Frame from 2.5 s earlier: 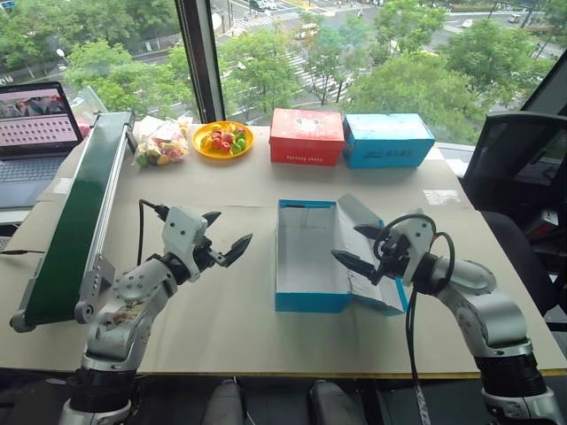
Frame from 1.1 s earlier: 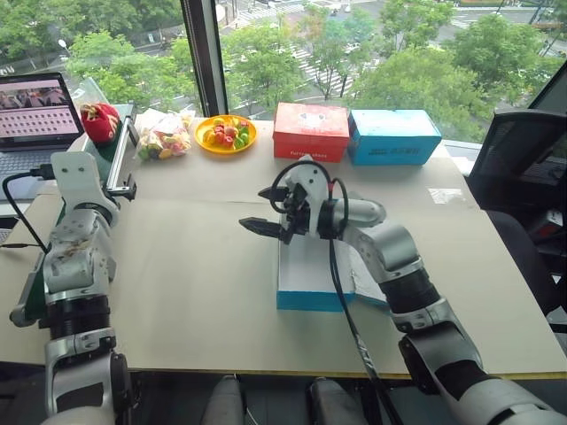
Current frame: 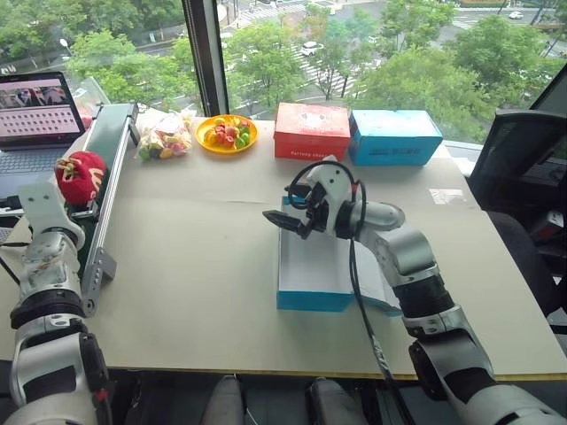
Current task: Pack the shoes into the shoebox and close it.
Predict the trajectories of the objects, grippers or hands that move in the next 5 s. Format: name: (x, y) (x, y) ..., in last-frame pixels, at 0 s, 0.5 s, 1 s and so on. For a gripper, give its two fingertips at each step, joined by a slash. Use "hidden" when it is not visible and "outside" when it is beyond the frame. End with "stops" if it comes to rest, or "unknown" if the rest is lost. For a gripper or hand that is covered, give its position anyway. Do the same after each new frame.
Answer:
red shoe with yellow logo: (81, 178) (110, 168) (204, 124) (277, 122) (291, 128) (299, 132) (316, 148) (334, 223) (346, 259) (342, 264) (342, 264)
red shoe with yellow logo: hidden hidden hidden hidden hidden hidden hidden hidden hidden (93, 99) (93, 128)
blue shoebox with hinged lid: (315, 254) (318, 255) (319, 255) (315, 254) (315, 254) (315, 254) (315, 254) (315, 254) (338, 259) (337, 265) (337, 265)
left gripper: (37, 193)/(94, 200) (84, 179)/(132, 188) (182, 138)/(223, 148) (252, 139)/(292, 150) (266, 146)/(306, 157) (251, 162)/(289, 175) (218, 205)/(246, 227) (232, 216)/(254, 247) (237, 221)/(258, 254) (224, 212)/(247, 243) (81, 175)/(139, 181)
right gripper: (283, 188)/(262, 212) (288, 181)/(266, 200) (294, 147)/(279, 149) (307, 113)/(303, 99) (319, 109)/(316, 94) (329, 112)/(325, 104) (340, 122)/(336, 121) (349, 193)/(346, 197) (353, 227)/(350, 233) (332, 209)/(320, 219) (284, 174)/(263, 202)

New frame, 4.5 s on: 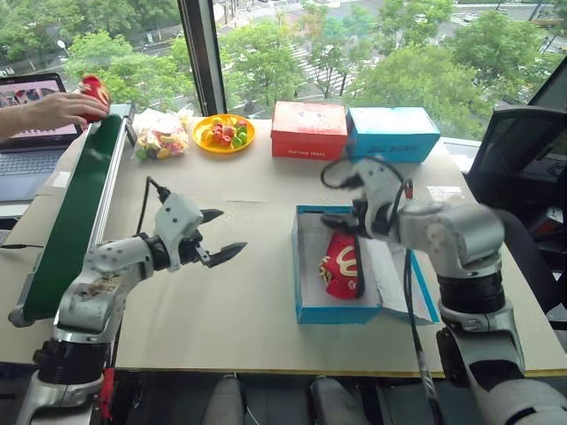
red shoe with yellow logo: (93, 99) (93, 128) (90, 150) (80, 177) (69, 205) (64, 142) (248, 96) (283, 73) (303, 78) (304, 88) (311, 148)
left gripper: (224, 212)/(247, 243) (81, 175)/(139, 181) (30, 200)/(92, 204) (29, 197)/(81, 202) (38, 203)/(77, 208) (29, 142)/(64, 147) (227, 103)/(243, 108) (260, 81)/(278, 88) (276, 86)/(293, 93) (255, 100)/(284, 120) (223, 136)/(254, 160)
right gripper: (332, 209)/(320, 219) (284, 174)/(263, 202) (256, 195)/(240, 227) (264, 195)/(247, 227) (272, 194)/(254, 226) (274, 178)/(253, 208) (313, 73)/(306, 48) (312, 104)/(298, 71) (292, 102)/(286, 89) (302, 114)/(297, 107) (320, 165)/(315, 164)

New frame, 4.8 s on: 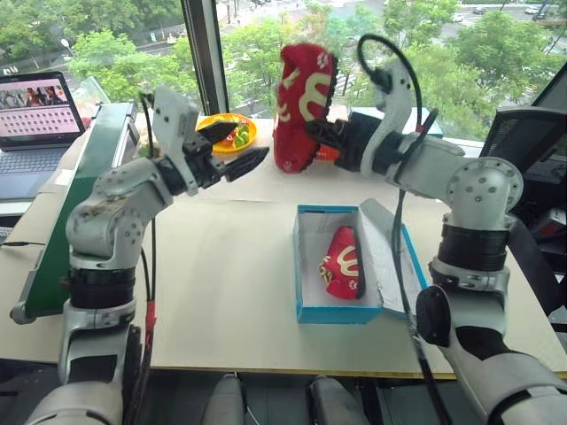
red shoe with yellow logo: (342, 264) (342, 264) (342, 264) (342, 264) (348, 260) (349, 258) (349, 258) (348, 258) (356, 255) hidden hidden
red shoe with yellow logo: (303, 106) (322, 212) (320, 237) (318, 256) (319, 254) (319, 252) (318, 252) (317, 251) (323, 252) hidden hidden
blue shoebox with hinged lid: (337, 265) (337, 265) (337, 265) (337, 265) (342, 260) (342, 259) (342, 259) (341, 259) (347, 259) stops
left gripper: (239, 123)/(269, 148) (198, 156)/(230, 179) (214, 190)/(238, 220) (223, 208)/(243, 243) (226, 211)/(245, 246) (240, 208)/(253, 244) (256, 205)/(263, 242) (272, 202)/(273, 239) (263, 198)/(266, 236) (254, 204)/(259, 240) (247, 220)/(262, 254)
right gripper: (310, 129)/(305, 126) (336, 218)/(331, 221) (333, 240)/(328, 245) (329, 255)/(324, 262) (326, 222)/(321, 233) (343, 238)/(337, 247) (364, 269)/(359, 276) (386, 299)/(381, 304) (440, 257)/(433, 260) (357, 227)/(352, 224) (321, 213)/(310, 223)

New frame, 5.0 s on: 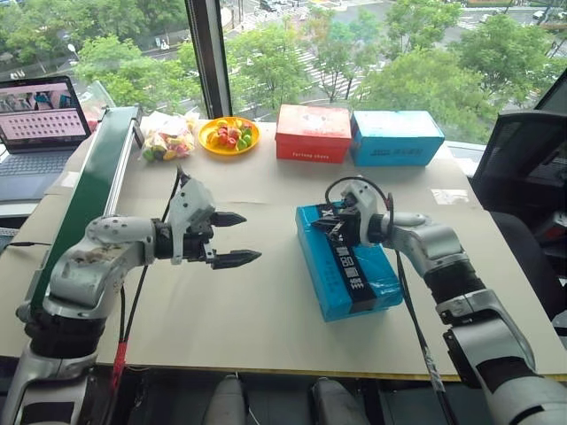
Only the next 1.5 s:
left gripper: (247, 220)/(262, 254) (239, 217)/(261, 243) (231, 215)/(259, 233) (223, 222)/(257, 234)
right gripper: (321, 213)/(310, 223) (365, 228)/(346, 234) (410, 242)/(382, 244) (438, 268)/(400, 267)

